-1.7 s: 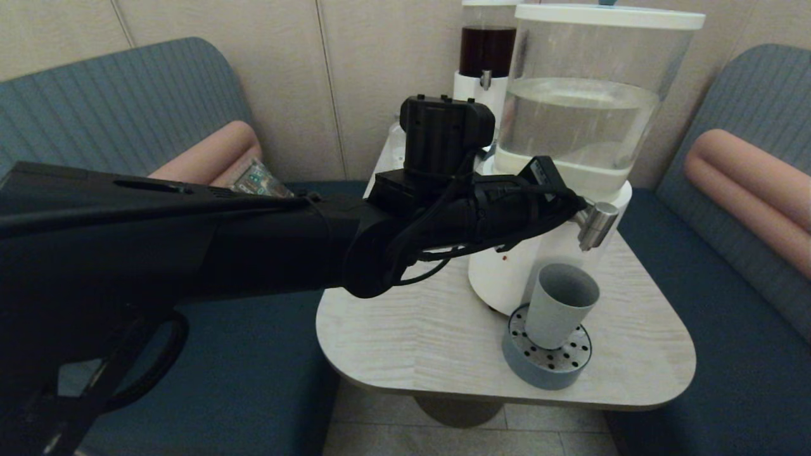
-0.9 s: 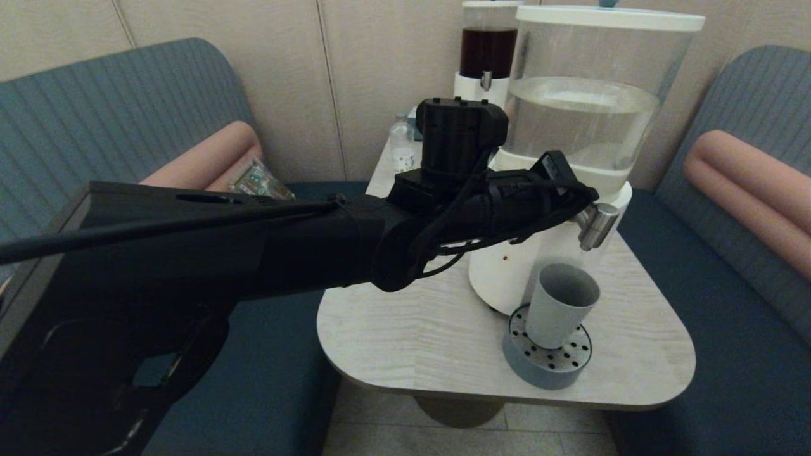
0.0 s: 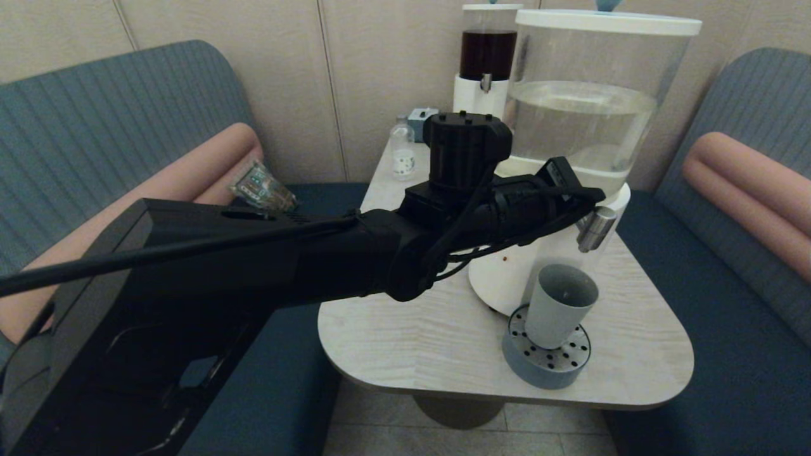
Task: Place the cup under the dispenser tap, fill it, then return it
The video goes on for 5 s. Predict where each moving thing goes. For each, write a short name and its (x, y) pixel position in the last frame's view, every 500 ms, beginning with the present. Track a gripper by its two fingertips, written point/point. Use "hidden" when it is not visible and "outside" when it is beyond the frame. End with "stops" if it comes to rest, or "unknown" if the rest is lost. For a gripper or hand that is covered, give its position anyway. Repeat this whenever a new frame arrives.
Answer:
robot's left gripper: (585, 210)/(586, 209) (589, 214)/(590, 213) (594, 215)/(595, 214) (588, 212)/(589, 211) (551, 241)/(553, 240) (457, 299)/(459, 300) (462, 274)/(463, 275) (469, 285)/(498, 309) (506, 279)/(552, 321) (521, 289)/(570, 339) (529, 282)/(580, 334)

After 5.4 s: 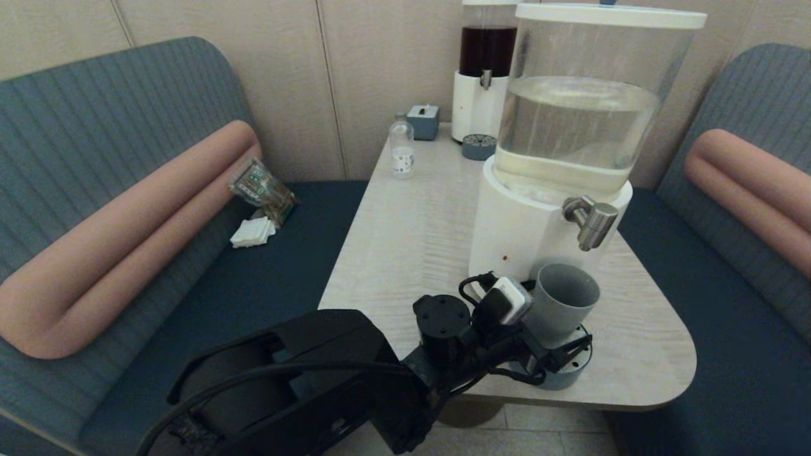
grey cup: (560, 305) (560, 305) (559, 301) (546, 296) (464, 255) (390, 238) (376, 241) stops
robot's left gripper: (536, 280)/(586, 332) (540, 277)/(590, 327) (548, 283)/(580, 313) (537, 281)/(569, 310) (459, 243)/(491, 265) (377, 225)/(403, 239) (369, 227)/(392, 239) (370, 237)/(393, 248) (365, 232)/(396, 247) (357, 239)/(394, 256) (337, 259)/(378, 279)

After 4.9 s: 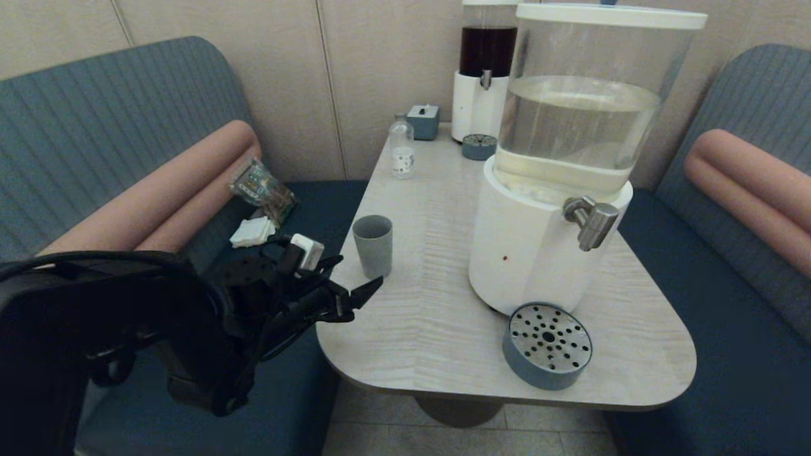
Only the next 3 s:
robot's left gripper: (340, 256)/(380, 276) (309, 252)/(332, 265) (68, 192)/(70, 192) outside outside outside outside

